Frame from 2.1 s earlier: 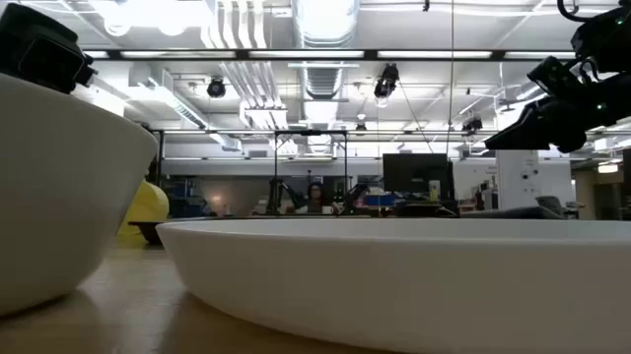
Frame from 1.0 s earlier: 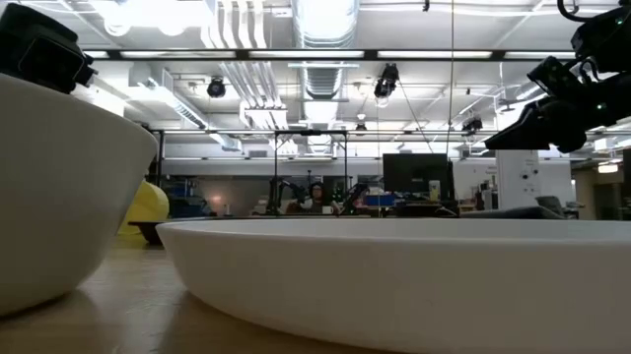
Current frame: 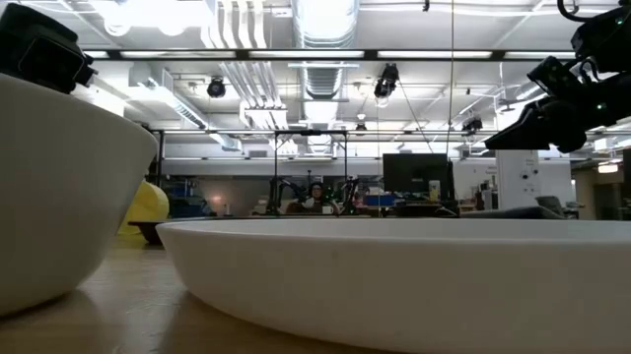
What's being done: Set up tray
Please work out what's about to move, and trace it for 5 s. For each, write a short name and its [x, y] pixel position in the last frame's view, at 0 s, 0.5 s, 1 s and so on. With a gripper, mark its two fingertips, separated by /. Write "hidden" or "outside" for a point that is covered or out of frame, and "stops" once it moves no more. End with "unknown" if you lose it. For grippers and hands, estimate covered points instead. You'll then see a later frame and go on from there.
robot's left gripper: [77, 135]/[51, 128] [77, 135]/[51, 128] [77, 135]/[51, 128] [77, 135]/[51, 128] [77, 135]/[51, 128] [77, 135]/[51, 128] [77, 135]/[51, 128] [77, 135]/[51, 128] [82, 123]/[57, 114] [88, 110]/[64, 99] [102, 62]/[79, 50]

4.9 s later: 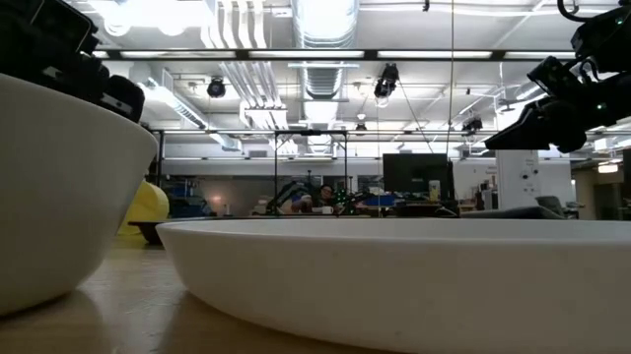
robot's left gripper: [102, 63]/[79, 51] [109, 28]/[86, 14] outside outside outside outside outside outside [150, 53]/[147, 58] [124, 103]/[119, 113] [113, 130]/[107, 141]

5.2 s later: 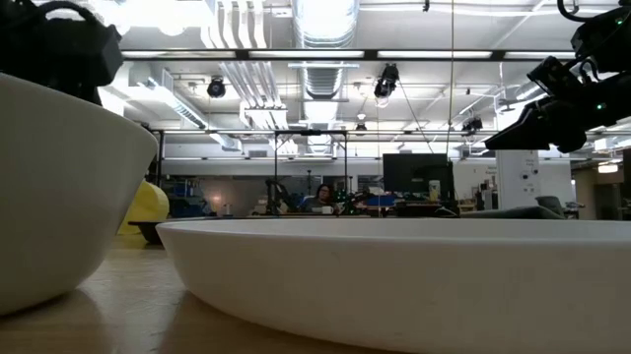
yellow mug: [142, 207] [142, 207] [142, 207] [142, 207] [144, 207] [146, 207] [148, 207] [162, 190] [181, 169] [187, 148] [213, 150]
robot's left gripper: [112, 137]/[106, 148] [117, 154]/[112, 165] [123, 159]/[120, 170] [127, 165]/[124, 175] [129, 170]/[128, 180] [154, 177]/[153, 186] [151, 181]/[151, 190] [161, 179]/[161, 179] [183, 145]/[183, 145] [182, 126]/[182, 126] [217, 127]/[217, 127]

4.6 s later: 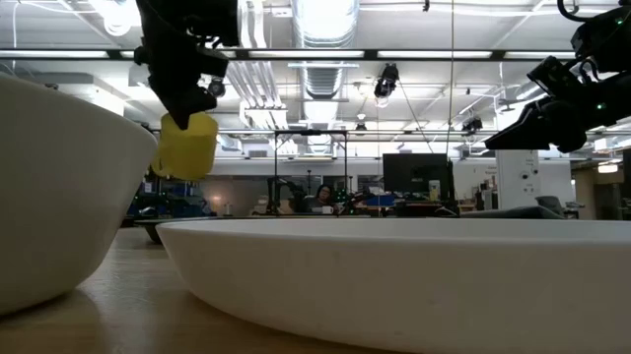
yellow mug: [186, 147] [219, 151] [246, 157] [246, 172] [239, 188] [232, 196] [233, 199] stops
robot's left gripper: [184, 125]/[184, 125] [219, 129]/[219, 129] [236, 144]/[236, 144] [232, 161]/[232, 161] [225, 177]/[225, 177] [219, 183]/[219, 183] [222, 188]/[222, 188] [221, 189]/[222, 189] [217, 188]/[223, 189] [223, 180]/[229, 182] [217, 171]/[223, 173]

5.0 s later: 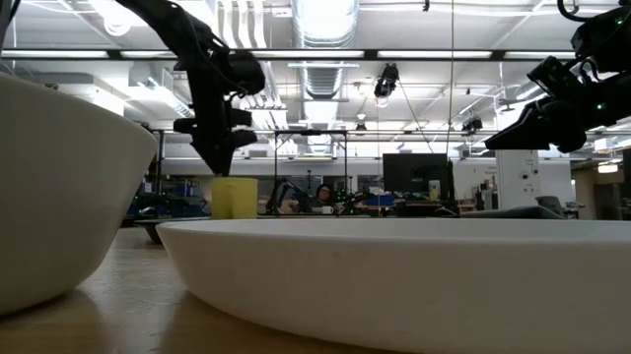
robot's left gripper: [217, 171]/[223, 173] [230, 150]/[235, 151] [258, 128]/[263, 128] [279, 95]/[282, 94] [287, 35]/[287, 28] outside outside outside outside outside [338, 99]/[309, 103]

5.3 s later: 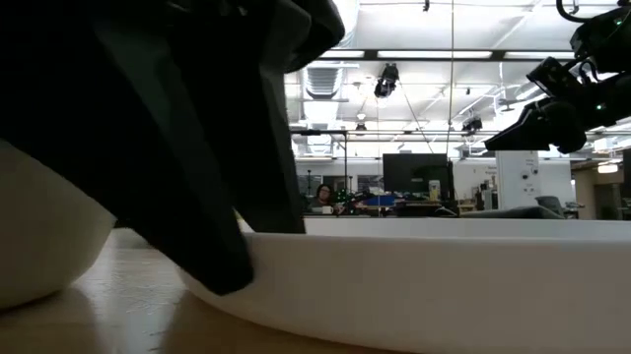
white plate: [434, 280] [434, 225] [434, 170] [435, 117] [438, 73] [442, 29] [433, 50] [390, 102] [323, 135] [282, 148] [269, 184]
robot's left gripper: [343, 173]/[315, 189] [337, 188]/[323, 196] [345, 106]/[345, 106] outside outside outside outside [364, 84]/[364, 84] [311, 108]/[311, 108] [272, 116]/[272, 116] [266, 154]/[266, 154]

